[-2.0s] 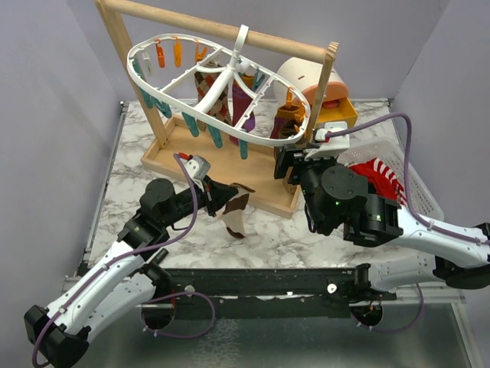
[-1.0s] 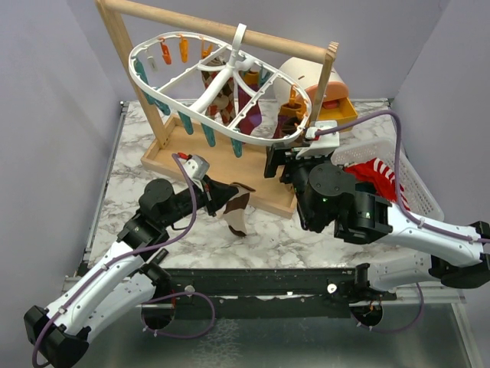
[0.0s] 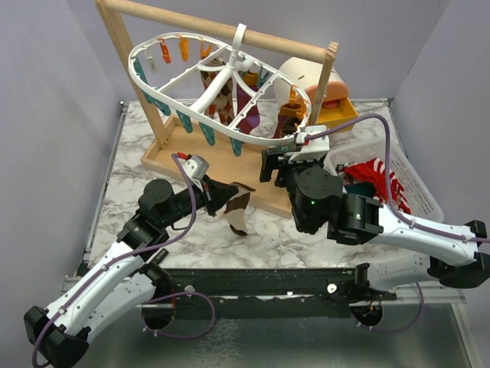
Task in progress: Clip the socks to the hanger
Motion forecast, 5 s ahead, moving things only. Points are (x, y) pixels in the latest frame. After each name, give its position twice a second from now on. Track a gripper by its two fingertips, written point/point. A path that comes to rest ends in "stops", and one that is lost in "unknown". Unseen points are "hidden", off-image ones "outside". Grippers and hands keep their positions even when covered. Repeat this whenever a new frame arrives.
brown and cream striped sock: (237, 208) (237, 208) (237, 208) (237, 208) (246, 200) (252, 196) (258, 192) (264, 189) (263, 187) stops
robot's left gripper: (238, 189)/(238, 189) (238, 189)/(238, 189) (239, 189)/(239, 189) (239, 190)/(239, 190) (244, 184)/(244, 184) (256, 170)/(256, 170) (261, 163)/(261, 163) (259, 162)/(259, 162) (257, 161)/(257, 161) stops
robot's right gripper: (265, 149)/(296, 146) (269, 146)/(298, 144) (274, 143)/(294, 142) (279, 142)/(290, 141) (280, 141)/(289, 140) (275, 142)/(283, 141) (269, 147)/(276, 145) (266, 149)/(274, 146) stops

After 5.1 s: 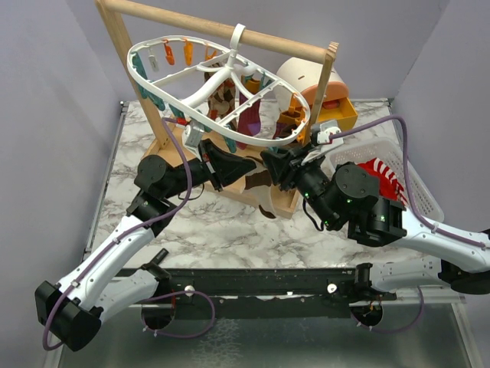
brown and cream striped sock: (261, 186) (257, 188) (257, 192) (258, 193) (259, 195) (263, 191) (268, 186) (273, 181) (273, 180) (271, 182) (270, 184)
robot's left gripper: (255, 162)/(255, 162) (255, 161)/(255, 161) (256, 167)/(256, 167) (257, 171)/(257, 171) (256, 170)/(256, 170) (256, 170)/(257, 170) (257, 172)/(257, 172) (249, 166)/(257, 186) (225, 182)/(241, 200) (201, 186)/(224, 194) (199, 190)/(223, 195)
robot's right gripper: (263, 151)/(270, 149) (261, 154)/(268, 151) (262, 152)/(269, 149) (263, 152)/(270, 149) (262, 153)/(269, 150) (262, 153)/(270, 150) (259, 154)/(279, 147) (273, 159)/(303, 149) (283, 156)/(310, 136) (227, 144)/(251, 114) (224, 140)/(238, 120)

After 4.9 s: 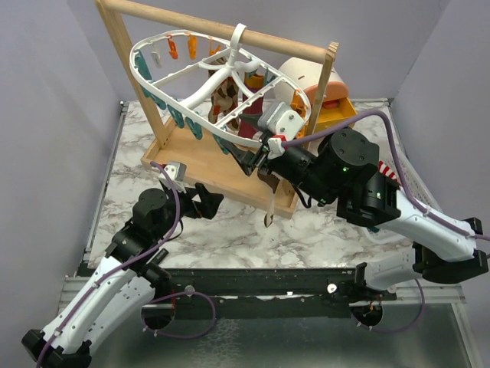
brown and cream striped sock: (269, 184) (273, 182) (287, 174) (283, 175) (278, 178) (275, 179) (274, 179) (273, 181) hidden hidden hidden
robot's left gripper: (199, 189)/(223, 195) (199, 191)/(223, 196) (197, 191)/(221, 195) (173, 186)/(201, 185) (172, 178)/(201, 176) (173, 181)/(202, 180) (174, 183)/(202, 182) stops
robot's right gripper: (221, 140)/(237, 117) (254, 143)/(263, 133) (291, 141)/(300, 133) (294, 150)/(321, 130) (284, 104)/(320, 96) (319, 96)/(354, 97) (226, 103)/(250, 74) (181, 148)/(196, 120) (205, 128)/(216, 115) (234, 128)/(240, 122) (277, 121)/(284, 116)

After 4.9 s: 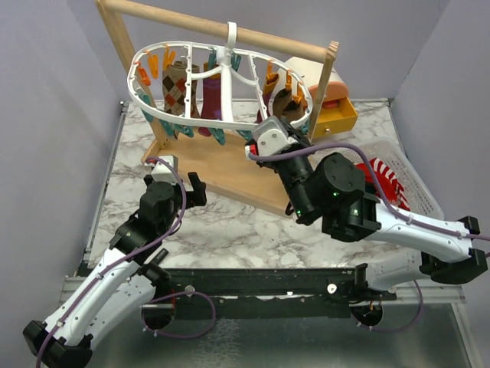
dark teal sock: hidden hidden (364, 202) (364, 202) (364, 202) (364, 202) (364, 202) (363, 200) (362, 199) (363, 193) (359, 169)
robot's left gripper: (176, 184)/(204, 183) (177, 184)/(205, 183) (177, 184)/(205, 183) (178, 184)/(206, 184) (181, 185)/(209, 185) (181, 184)/(208, 184) (188, 188)/(214, 189) stops
robot's right gripper: (273, 121)/(280, 116) (274, 129)/(291, 118) (299, 135)/(330, 112) (282, 49)/(324, 40) (373, 3)/(409, 15) (398, 89)/(422, 108) (367, 170)/(384, 184) (358, 180)/(369, 191) (346, 180)/(359, 193) (355, 183)/(355, 184) (369, 147)/(369, 147)

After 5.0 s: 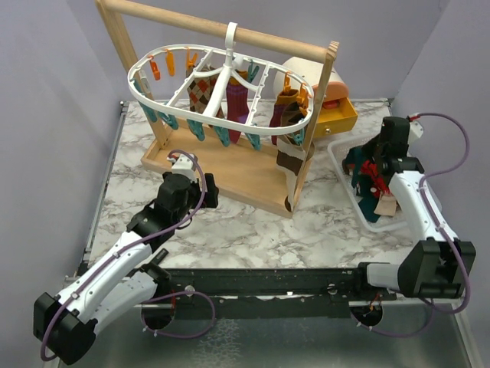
dark teal sock: (358, 169) (376, 172) (383, 191) (380, 193) (379, 192) (377, 187) (371, 174) (381, 153) (384, 140) (375, 151) (355, 155)
robot's right gripper: (367, 149)/(367, 149) (386, 150)/(386, 150) (374, 143)/(386, 153) (348, 172)/(358, 179) (347, 175)/(362, 187) (357, 179)/(357, 179) (370, 153)/(370, 153) (385, 154)/(386, 154) (393, 123)/(393, 123) (379, 129)/(394, 143) (349, 143)/(363, 153)

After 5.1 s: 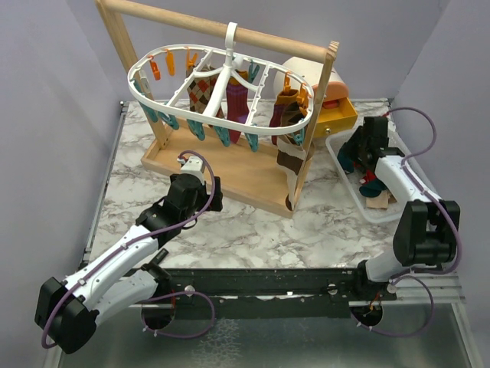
dark teal sock: (351, 156) (352, 159) (352, 159) (355, 158) (370, 148) (377, 155) (375, 156) (372, 156) (371, 155) (367, 150) (358, 160)
robot's right gripper: (346, 151)/(357, 159) (348, 172)/(362, 181) (350, 173)/(364, 182) (358, 176)/(358, 176) (372, 141)/(372, 141) (389, 144)/(401, 158) (362, 131)/(377, 146) (344, 148)/(353, 163) (346, 155)/(353, 173) (351, 164)/(353, 169) (351, 185)/(351, 185)

